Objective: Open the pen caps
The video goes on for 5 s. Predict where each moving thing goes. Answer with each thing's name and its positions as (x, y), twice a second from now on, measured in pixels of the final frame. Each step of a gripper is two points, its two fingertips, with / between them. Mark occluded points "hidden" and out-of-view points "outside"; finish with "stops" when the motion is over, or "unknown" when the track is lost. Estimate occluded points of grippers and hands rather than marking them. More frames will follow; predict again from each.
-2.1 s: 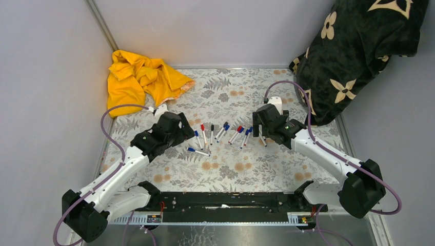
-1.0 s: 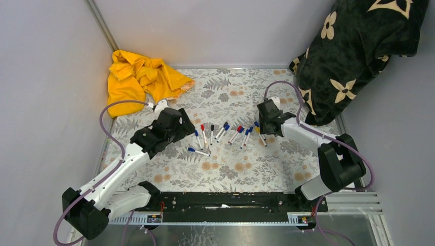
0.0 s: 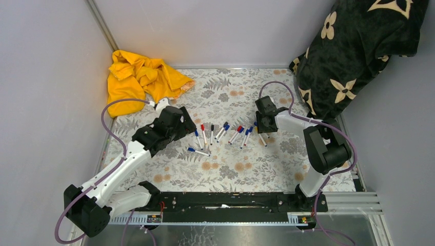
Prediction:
white marker with blue cap: (262, 130) (262, 130) (261, 129) (246, 133) (235, 137) (232, 136) (232, 135) (232, 135) (232, 135) (232, 132) (238, 135)
blue pen cap: (256, 124) hidden hidden (241, 126) (231, 129) (228, 128) hidden hidden hidden (226, 124) hidden
robot's left gripper: (178, 134)/(195, 126) (179, 133)/(196, 125) (189, 133)/(205, 125) (215, 127)/(227, 119) (230, 126)/(237, 119) (231, 127)/(236, 123) (232, 126)/(233, 126) (231, 127)/(232, 126) (231, 127)/(232, 126) (227, 121)/(227, 120) (226, 119)/(226, 118)
robot's right gripper: (262, 131)/(269, 130) (264, 131)/(264, 131) (264, 127)/(264, 127) (247, 136)/(247, 136) (235, 140)/(236, 140) (233, 136)/(233, 136) (233, 136)/(233, 136) (231, 135)/(233, 135) (229, 133)/(229, 133) (229, 130)/(229, 130) (229, 127)/(229, 127)

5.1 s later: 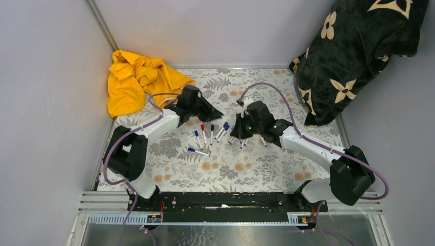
white marker with blue cap: (241, 137) (250, 146) (266, 122) (271, 116) (271, 118) (271, 120) (271, 120) hidden hidden hidden hidden
robot's left gripper: (221, 115)/(222, 114) (204, 99)/(204, 98) (193, 114)/(194, 113) (184, 119)/(188, 117) (181, 121)/(189, 118) (182, 115)/(194, 109) (188, 120)/(200, 112) (192, 122)/(203, 113) (193, 121)/(204, 112) (195, 122)/(207, 113) (212, 122)/(223, 113)
robot's right gripper: (232, 133)/(232, 133) (246, 147)/(246, 147) (265, 122)/(265, 122) (272, 116)/(272, 116) (270, 117)/(273, 117) (269, 114)/(277, 114) (262, 137)/(270, 135) (260, 142)/(268, 141) (260, 141)/(264, 140) (264, 143)/(264, 143) (257, 138)/(257, 138)

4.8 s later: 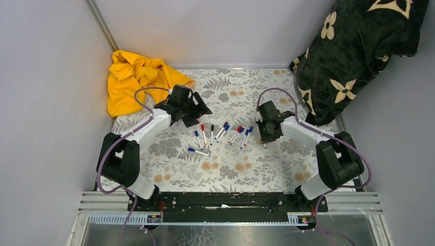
white marker with yellow cap: (264, 138) (248, 135) (239, 132) (239, 131) (239, 131) (239, 130) (239, 130) (239, 130) (240, 132) (252, 141) (261, 125)
yellow pen cap: hidden (239, 126) (235, 124) (235, 124) (234, 123) (234, 123) hidden hidden hidden (220, 105) (200, 122)
robot's left gripper: (200, 122)/(212, 112) (221, 123)/(232, 115) (232, 123)/(241, 116) (235, 121)/(242, 117) (235, 124)/(240, 120) (237, 123)/(238, 122) (237, 122)/(239, 121) (239, 122)/(241, 121) (238, 120)/(239, 119) (223, 101)/(224, 100) (199, 121)/(201, 120)
robot's right gripper: (264, 142)/(264, 142) (250, 138)/(250, 138) (240, 137)/(240, 137) (239, 137)/(239, 137) (238, 134)/(238, 134) (238, 134)/(238, 134) (237, 133)/(238, 133) (234, 131)/(236, 131) (236, 131)/(236, 131) (246, 145)/(246, 145) (259, 126)/(259, 126)

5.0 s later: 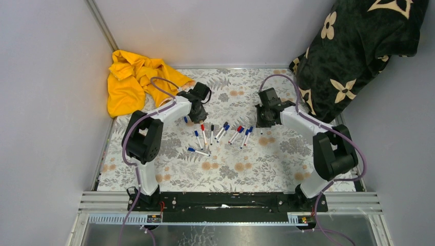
yellow pen cap: (201, 122) (192, 124) (190, 123) (190, 123) (190, 123) (190, 123) (190, 123) (190, 123) hidden hidden hidden
white marker with blue cap: (248, 136) (248, 136) (248, 136) (248, 136) (248, 136) (248, 136) (248, 136) (249, 135) (246, 133) (241, 131) (237, 129)
blue pen cap: (251, 129) (251, 129) (251, 129) (251, 129) hidden hidden hidden hidden hidden hidden (234, 121)
robot's left gripper: (199, 121)/(201, 120) (189, 125)/(192, 124) (185, 121)/(192, 118) (185, 116)/(194, 111) (185, 116)/(197, 109) (187, 117)/(199, 110) (187, 116)/(199, 109) (188, 116)/(200, 109) (195, 116)/(207, 109) (221, 121)/(231, 114) (230, 123)/(239, 117)
robot's right gripper: (259, 126)/(259, 126) (263, 120)/(263, 120) (264, 122)/(268, 122) (263, 116)/(269, 117) (248, 130)/(254, 129) (247, 137)/(253, 136) (247, 137)/(253, 137) (248, 138)/(252, 137) (254, 137)/(254, 137) (245, 134)/(245, 134) (237, 131)/(237, 131)

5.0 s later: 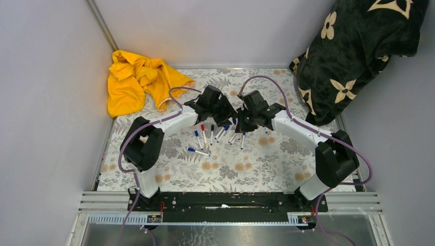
white marker with blue cap: (237, 128) (237, 128) (237, 128) (237, 128) (237, 128) (241, 127) (247, 128) (253, 128) (259, 128) (263, 126) (265, 126)
blue pen cap: (234, 121) (234, 122) (235, 122) (235, 122) (235, 121) (236, 121) hidden hidden hidden (194, 123) (194, 123)
robot's left gripper: (232, 122)/(239, 116) (235, 120)/(237, 119) (235, 120)/(236, 119) (235, 121)/(237, 120) (235, 121)/(237, 120) (234, 118)/(235, 116) (222, 104)/(223, 103) (202, 113)/(203, 112) (192, 119)/(194, 119) (187, 120)/(196, 115) (187, 114)/(197, 108)
robot's right gripper: (237, 131)/(237, 131) (236, 131)/(236, 131) (237, 130)/(237, 130) (235, 128)/(237, 128) (236, 128)/(236, 128) (238, 127)/(238, 127) (246, 143)/(246, 143) (258, 131)/(258, 131) (259, 126)/(259, 126) (265, 123)/(265, 123) (264, 121)/(269, 121)

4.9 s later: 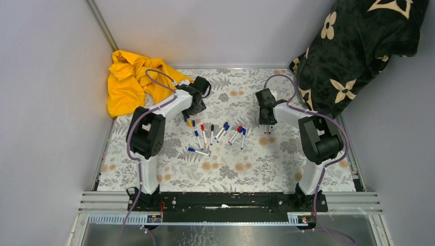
white marker with blue cap: (243, 139) (243, 139) (243, 139) (243, 139) (244, 139) (248, 142) (244, 137) (241, 132) stops
robot's left gripper: (187, 116)/(197, 111) (188, 112)/(199, 106) (193, 117)/(205, 109) (194, 117)/(207, 109) (194, 119)/(207, 111) (201, 119)/(213, 111) (223, 122)/(234, 114) (234, 125)/(244, 118) (238, 123)/(244, 118) (240, 121)/(243, 119) (240, 122)/(241, 121)
robot's right gripper: (265, 123)/(268, 123) (259, 118)/(265, 118) (243, 137)/(250, 136) (241, 141)/(248, 141) (243, 141)/(245, 141) (250, 144)/(250, 144) (245, 139)/(245, 139) (242, 135)/(242, 135) stops

